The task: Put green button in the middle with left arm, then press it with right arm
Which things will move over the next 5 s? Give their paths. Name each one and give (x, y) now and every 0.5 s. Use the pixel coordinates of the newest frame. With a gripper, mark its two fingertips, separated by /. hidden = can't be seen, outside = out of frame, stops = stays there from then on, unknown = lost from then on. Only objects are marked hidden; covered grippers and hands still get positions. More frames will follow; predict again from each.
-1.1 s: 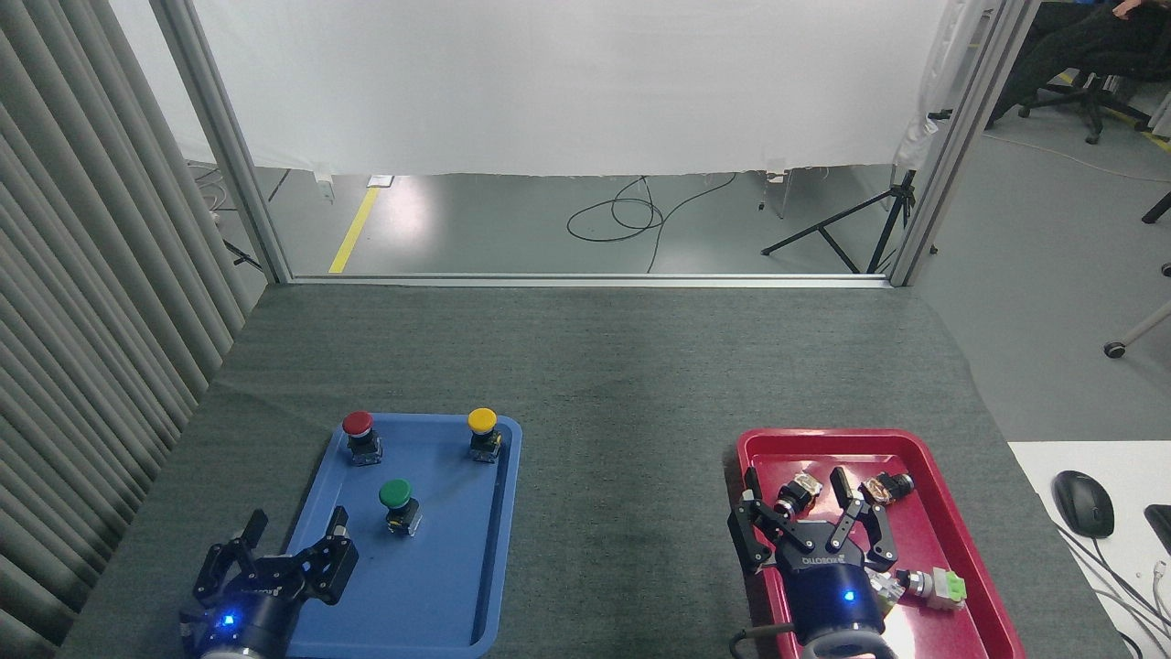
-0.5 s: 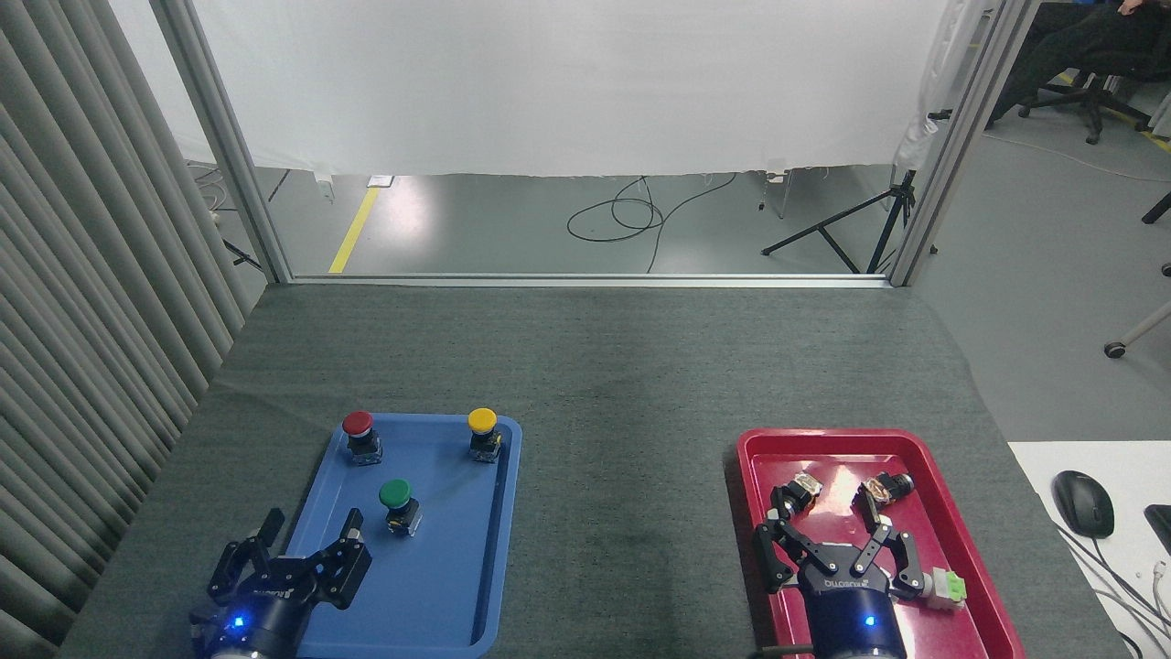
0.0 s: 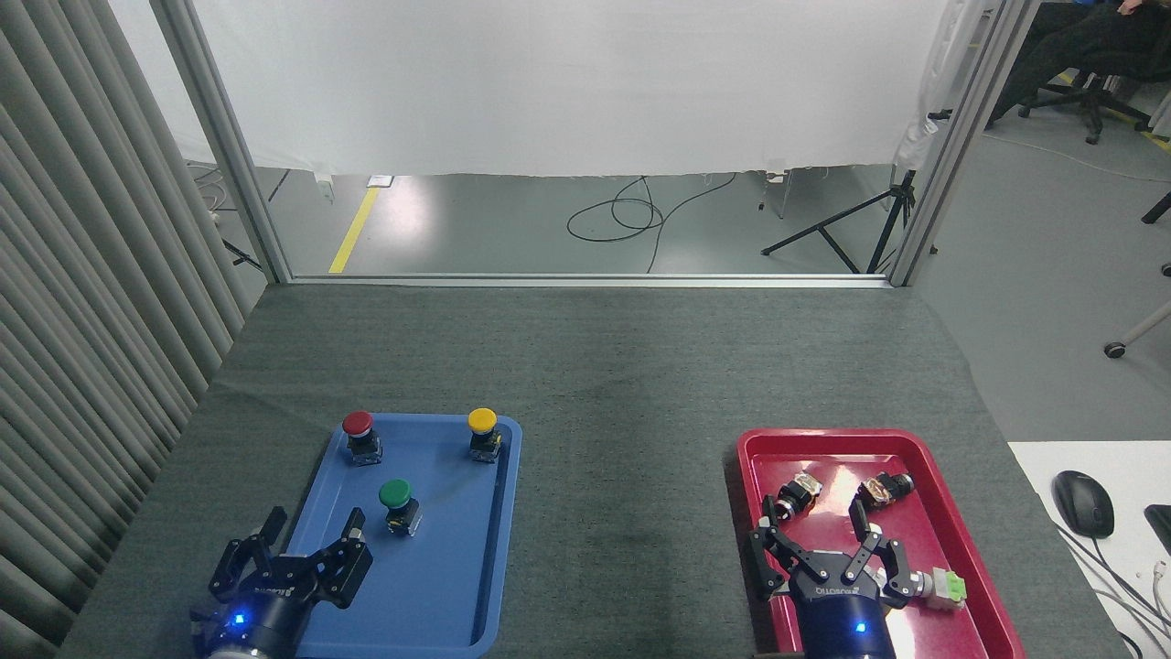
green push button: (399, 507) (399, 507) (399, 507) (399, 507) (399, 507) (399, 507) (420, 494) (457, 471) (554, 476) (622, 522) (620, 536)
robot's left gripper: (282, 504)/(354, 504) (302, 499)/(371, 501) (300, 510)/(370, 512) (292, 502)/(364, 504) (342, 505)/(406, 517) (366, 494)/(421, 507) (395, 484)/(408, 487) (445, 456)/(445, 456) (574, 461)/(574, 461) (622, 500)/(635, 509) (604, 499)/(661, 539)

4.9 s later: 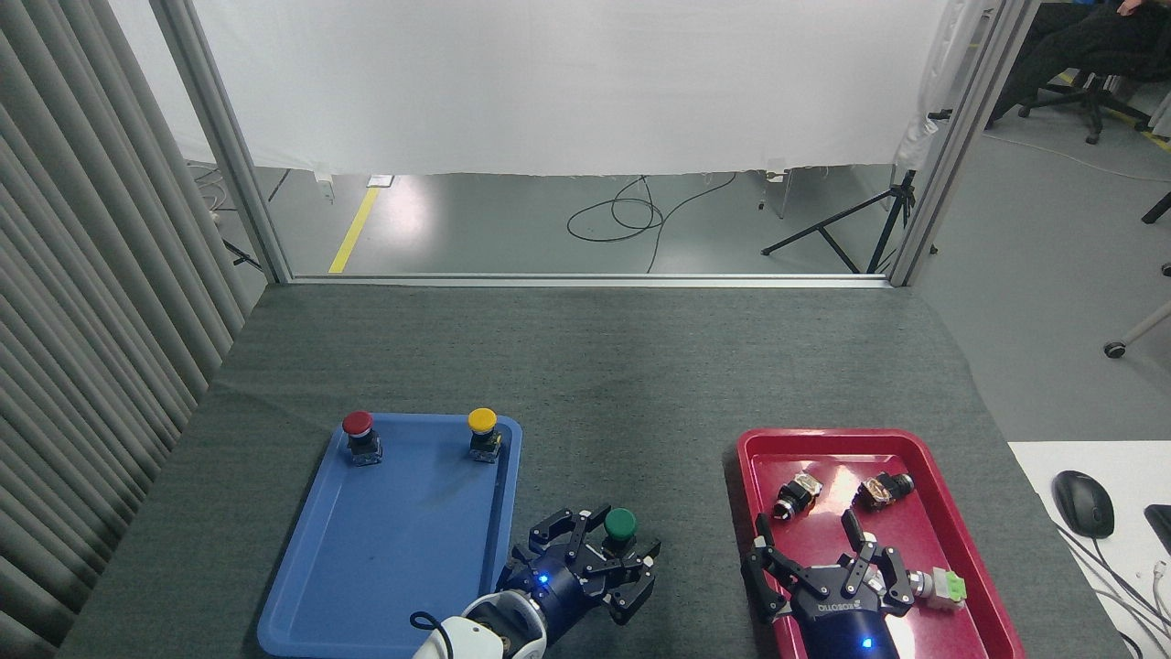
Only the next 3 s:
robot's left gripper: (604, 501)/(659, 540) (429, 468)/(499, 484) (263, 509)/(343, 511) (241, 512)/(322, 509) stops
robot's right gripper: (843, 515)/(764, 519) (779, 504)/(754, 505) (658, 498)/(658, 498) (625, 509)/(625, 509) (642, 502)/(601, 514) (809, 511)/(732, 515) (869, 543)/(790, 536)

